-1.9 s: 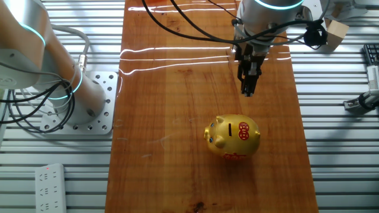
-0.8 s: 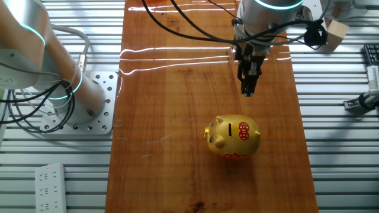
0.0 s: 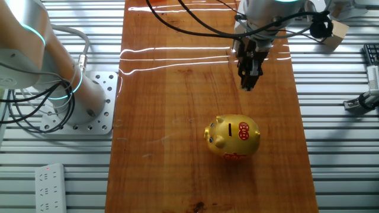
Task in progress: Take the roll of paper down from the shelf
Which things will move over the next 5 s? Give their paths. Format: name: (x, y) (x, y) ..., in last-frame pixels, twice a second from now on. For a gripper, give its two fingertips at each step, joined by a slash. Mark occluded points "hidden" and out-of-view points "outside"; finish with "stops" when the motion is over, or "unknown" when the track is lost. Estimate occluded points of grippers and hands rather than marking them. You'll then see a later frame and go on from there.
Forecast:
gripper: (240, 62)/(244, 90) (240, 73)/(241, 83) (241, 78)/(241, 78) stops

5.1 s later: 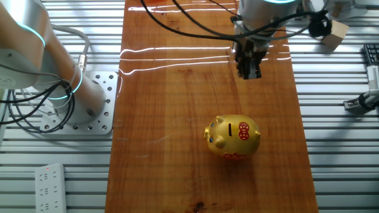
gripper: (241, 75)/(241, 75) (252, 58)/(252, 58) (259, 33)/(259, 33) (264, 12)/(264, 12) outside outside outside outside outside outside outside/(282, 2)

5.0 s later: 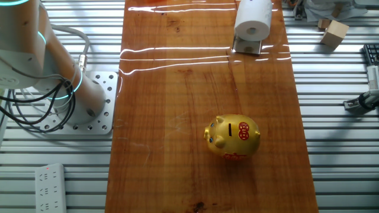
gripper: outside/(282, 2) outside/(283, 2) outside/(282, 2) (253, 1)/(279, 4) (254, 2)/(278, 3) (253, 1)/(278, 3) outside/(273, 0) outside outside/(266, 1) stops

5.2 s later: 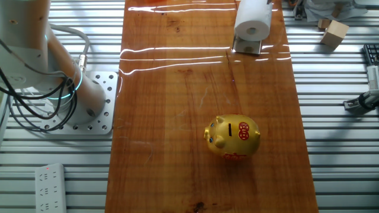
gripper: outside/(264, 3) (243, 1)/(266, 4) (243, 2)/(266, 6) (244, 3)/(267, 6) (244, 4)/(267, 7) (245, 5)/(268, 8) stops

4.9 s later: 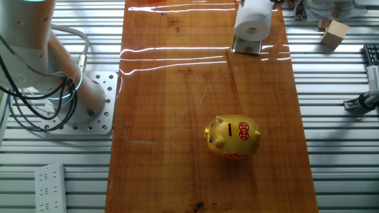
gripper: (241, 6)/(270, 9) (242, 6)/(270, 9) (242, 4)/(270, 10) (241, 5)/(270, 10) (241, 7)/(269, 12) (241, 9)/(270, 13) (241, 9)/(269, 13) (240, 10)/(268, 14) (240, 11)/(268, 15) (240, 13)/(268, 16) (241, 14)/(269, 17)

